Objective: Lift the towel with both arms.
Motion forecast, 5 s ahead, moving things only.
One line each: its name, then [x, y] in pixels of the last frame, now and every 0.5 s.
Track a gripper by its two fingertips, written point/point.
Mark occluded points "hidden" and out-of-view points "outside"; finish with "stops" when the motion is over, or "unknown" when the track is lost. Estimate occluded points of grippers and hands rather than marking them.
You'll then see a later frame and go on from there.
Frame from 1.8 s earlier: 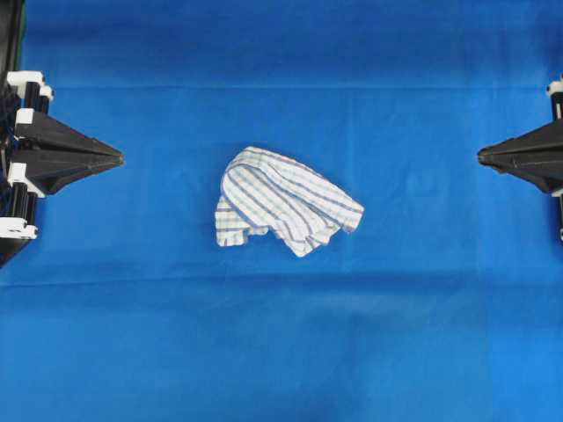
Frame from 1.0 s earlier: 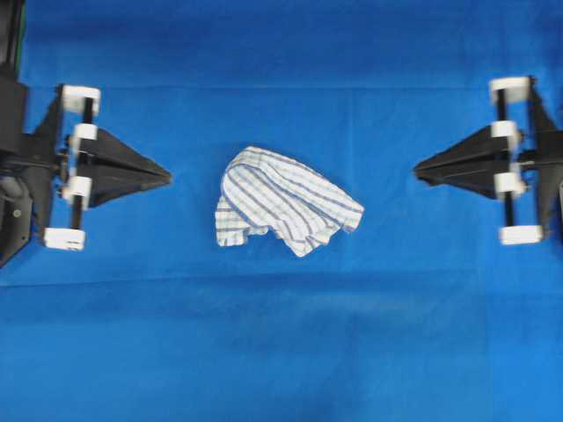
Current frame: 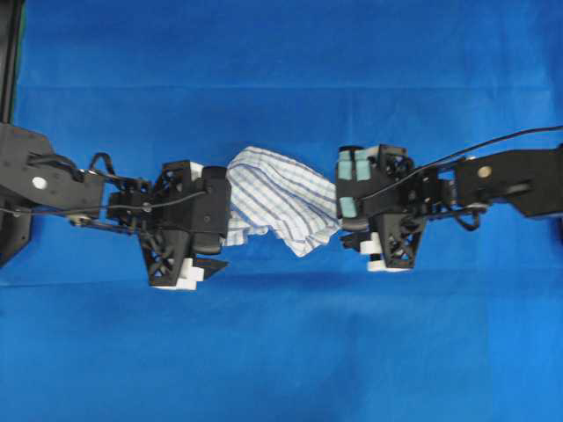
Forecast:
blue-striped white towel: [283, 202] [282, 201] [280, 201] [281, 210] [283, 175] [284, 185] [284, 196] [285, 206] stops
robot's left gripper: [237, 214]/[230, 270] [245, 217]/[240, 265] [241, 233]/[240, 239] [232, 227]/[232, 234] [220, 186]/[220, 194] [220, 168]/[219, 177] [223, 166]/[222, 175] [224, 138]/[218, 212] [232, 181]/[224, 248] [242, 207]/[236, 263] [246, 217]/[241, 267]
robot's right gripper: [344, 249]/[342, 196] [326, 256]/[323, 206] [320, 240]/[319, 220] [333, 227]/[332, 205] [355, 184]/[353, 157] [367, 161]/[366, 130] [366, 161]/[366, 130] [359, 191]/[357, 111] [351, 211]/[347, 140] [339, 253]/[331, 194] [328, 274]/[320, 219]

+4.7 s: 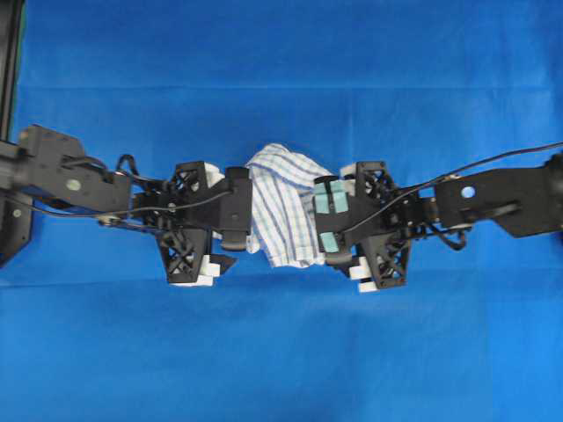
blue-striped white towel: [285, 207] [285, 207] [285, 207] [279, 207] [271, 205] [276, 194] [273, 189] [272, 196] [276, 214] stops
robot's left gripper: [244, 214]/[239, 266] [245, 221]/[241, 260] [242, 235]/[241, 242] [246, 228]/[245, 236] [231, 203]/[230, 212] [234, 185]/[233, 196] [237, 185]/[235, 195] [241, 161]/[231, 235] [239, 171]/[227, 250] [249, 226]/[237, 291] [247, 240]/[238, 294]
robot's right gripper: [335, 267]/[326, 211] [327, 272]/[319, 220] [320, 248]/[317, 229] [325, 233]/[322, 212] [338, 181]/[336, 155] [348, 153]/[347, 124] [348, 153]/[348, 124] [349, 176]/[347, 101] [353, 195]/[350, 113] [338, 264]/[328, 197] [323, 292]/[313, 235]

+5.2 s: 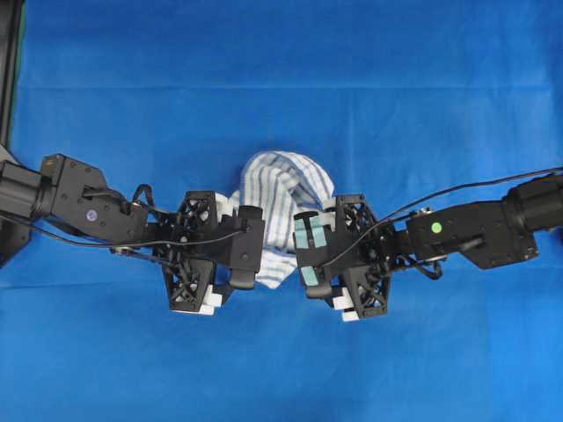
blue-striped white towel: [276, 217] [273, 221] [270, 225] [269, 224] [266, 204] [264, 187] [275, 186] [294, 220] [303, 236] stops
robot's left gripper: [246, 242]/[237, 294] [245, 256]/[244, 268] [239, 256]/[238, 261] [229, 236]/[229, 243] [222, 194]/[221, 202] [220, 177]/[219, 185] [227, 172]/[226, 184] [217, 137]/[213, 215] [224, 192]/[217, 261] [256, 248]/[246, 308] [270, 262]/[262, 316]
robot's right gripper: [321, 297]/[311, 241] [313, 270]/[309, 237] [311, 252]/[310, 235] [324, 221]/[322, 199] [348, 156]/[348, 129] [361, 133]/[362, 103] [361, 133]/[362, 103] [360, 164]/[362, 72] [355, 220]/[350, 140] [355, 277]/[347, 211] [353, 295]/[344, 237]

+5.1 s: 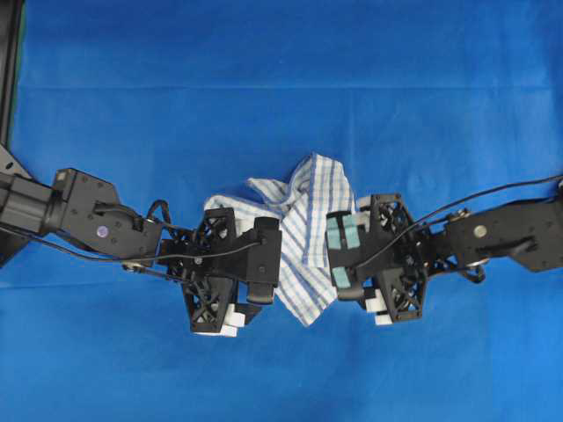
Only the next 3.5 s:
blue-striped white towel: [303, 236] [301, 236] [299, 236] [292, 234] [272, 235] [261, 239] [280, 231] [295, 224]
robot's left gripper: [271, 263]/[264, 316] [270, 267]/[263, 316] [267, 283]/[267, 287] [258, 274]/[257, 280] [229, 253]/[228, 260] [194, 190]/[193, 198] [190, 187]/[189, 195] [199, 150]/[186, 234]
robot's right gripper: [353, 297]/[343, 241] [352, 303]/[343, 249] [346, 285]/[343, 267] [346, 271]/[343, 251] [356, 235]/[354, 210] [382, 193]/[380, 162] [385, 189]/[384, 157] [382, 215]/[379, 130]

